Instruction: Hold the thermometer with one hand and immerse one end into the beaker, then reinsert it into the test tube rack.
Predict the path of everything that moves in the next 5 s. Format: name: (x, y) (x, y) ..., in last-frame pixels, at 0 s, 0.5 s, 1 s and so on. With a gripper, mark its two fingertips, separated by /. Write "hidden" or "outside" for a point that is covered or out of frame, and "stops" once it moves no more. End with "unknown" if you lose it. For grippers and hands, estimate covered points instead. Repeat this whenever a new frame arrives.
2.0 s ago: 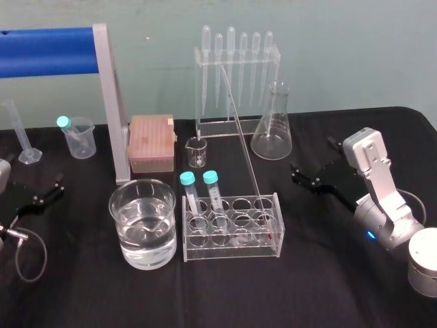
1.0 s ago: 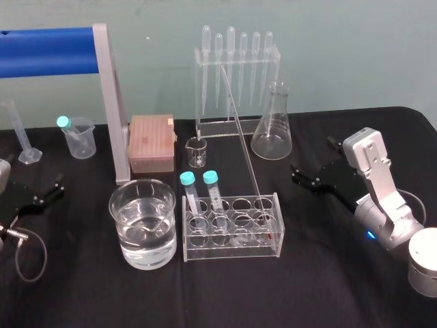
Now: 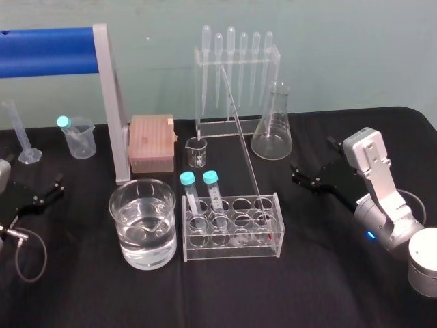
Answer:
robot's right gripper: (292, 161)/(326, 140) (292, 161)/(326, 140) (302, 144)/(339, 126) (300, 84)/(338, 75) (243, 81)/(278, 68) (219, 105)/(251, 92) (216, 118)/(248, 105) (214, 119)/(245, 106) (214, 118)/(245, 105) (217, 116)/(241, 106) (225, 113)/(235, 110)

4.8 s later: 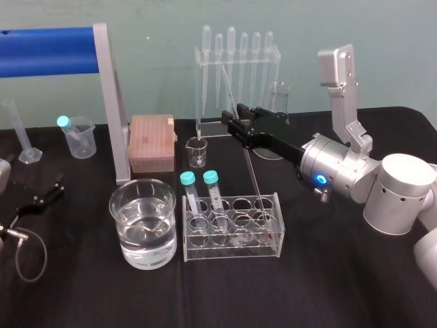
glass thermometer with red tip: (247, 152) (248, 152) (248, 152) (256, 103) (232, 58) (176, 53) (138, 83) (126, 115) (124, 134) (124, 140) (124, 139)
robot's right gripper: (223, 114)/(236, 108) (231, 113)/(233, 112) (231, 113)/(233, 112) (247, 66)/(250, 65) outside outside (119, 34)/(121, 32) (109, 75)/(111, 73) (104, 104)/(106, 102) (106, 108)/(108, 106) (106, 108)/(108, 106)

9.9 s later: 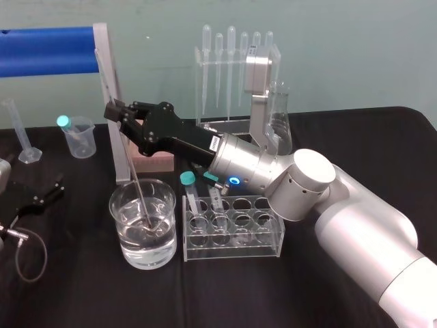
glass thermometer with red tip: (124, 139) (122, 136) (120, 132) (131, 125) (195, 105) (259, 86) (264, 110) (263, 125) (259, 140) (256, 146) (256, 147)
robot's right gripper: (106, 108)/(108, 105) (106, 108)/(108, 105) (106, 108)/(108, 105) (100, 88)/(102, 85) (152, 4)/(154, 1) (254, 45)/(256, 42) (260, 74)/(262, 72) (255, 89)/(257, 87) (251, 106)/(253, 104) (247, 113)/(249, 112) (247, 113)/(249, 111)

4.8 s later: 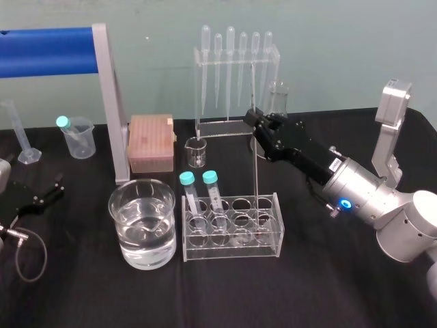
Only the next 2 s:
glass thermometer with red tip: (255, 148) (257, 146) (259, 144) (249, 151) (248, 152)
robot's right gripper: (247, 113)/(249, 111) (247, 112)/(249, 110) (239, 114)/(252, 105) (234, 119)/(257, 102) (234, 119)/(258, 101)

